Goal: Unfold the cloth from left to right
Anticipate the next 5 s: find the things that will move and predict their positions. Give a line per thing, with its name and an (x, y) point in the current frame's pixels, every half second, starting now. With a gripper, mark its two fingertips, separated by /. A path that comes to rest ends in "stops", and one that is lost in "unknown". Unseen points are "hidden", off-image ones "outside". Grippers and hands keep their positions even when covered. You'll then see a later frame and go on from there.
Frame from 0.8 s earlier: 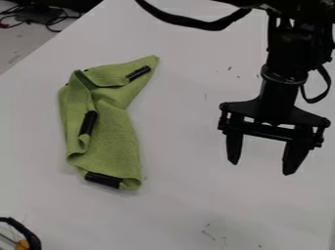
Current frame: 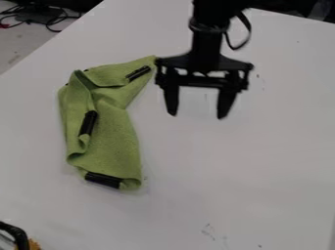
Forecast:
green cloth with black tape: (103, 119) (103, 119) (103, 119) (103, 119) (103, 119) (103, 119) (104, 119) (106, 118) (113, 116) (131, 119) (148, 124)
black robot gripper: (173, 115)/(220, 118) (97, 77)/(141, 75) (51, 59)/(90, 57) (54, 69)/(90, 68) (60, 79)/(87, 79) (70, 89)/(82, 90) (89, 86)/(98, 87) (115, 85)/(123, 86) (158, 104)/(167, 104) (197, 125)/(205, 126) (228, 143)/(237, 144)

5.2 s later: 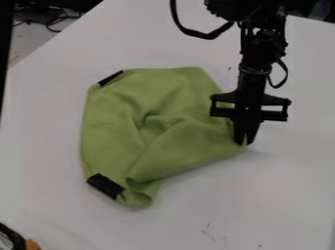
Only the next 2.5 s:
green cloth with black tape: (153, 127) (164, 136) (174, 137) (175, 136) (177, 136) (181, 135)
black robot gripper: (240, 145)/(249, 145) (263, 140)/(272, 138) (273, 133)/(283, 130) (257, 130)/(278, 128) (253, 112)/(285, 109) (254, 94)/(295, 89)

